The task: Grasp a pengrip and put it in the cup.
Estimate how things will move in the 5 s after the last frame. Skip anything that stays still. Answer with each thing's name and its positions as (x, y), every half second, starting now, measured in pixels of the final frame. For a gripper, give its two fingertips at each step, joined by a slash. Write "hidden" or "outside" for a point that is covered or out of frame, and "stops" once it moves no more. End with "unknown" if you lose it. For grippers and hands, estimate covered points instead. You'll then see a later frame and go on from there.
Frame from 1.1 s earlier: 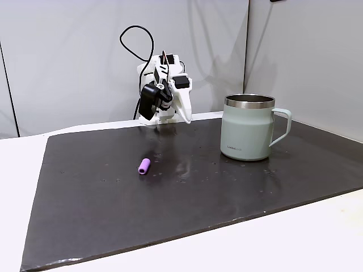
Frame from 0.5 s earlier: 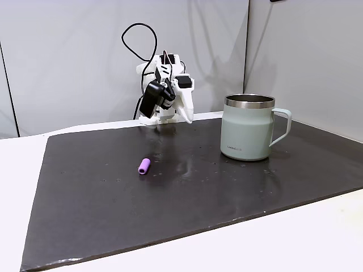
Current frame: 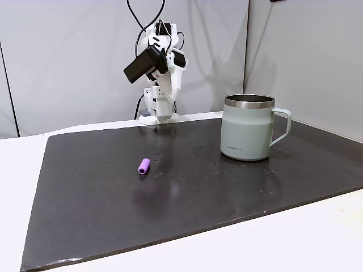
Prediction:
purple pen grip: (144, 166) (144, 166) (144, 166) (144, 166) (144, 166) (144, 166) (144, 166) (142, 163) (146, 145) (198, 109) (242, 82)
white robot gripper: (171, 102)/(174, 100) (137, 130)/(140, 129) (139, 142)/(145, 142) (141, 137)/(164, 138) (130, 134)/(155, 135) (128, 147)/(154, 148) (134, 161)/(157, 162) (138, 165)/(151, 166) (143, 146)/(151, 145) (194, 112)/(202, 110) (238, 84)/(246, 82)

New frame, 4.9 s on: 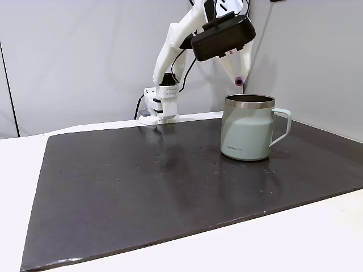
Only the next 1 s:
purple pen grip: (239, 81) (252, 84) hidden
white robot gripper: (235, 84)/(243, 82) (248, 87)/(258, 82) (248, 87)/(281, 75)

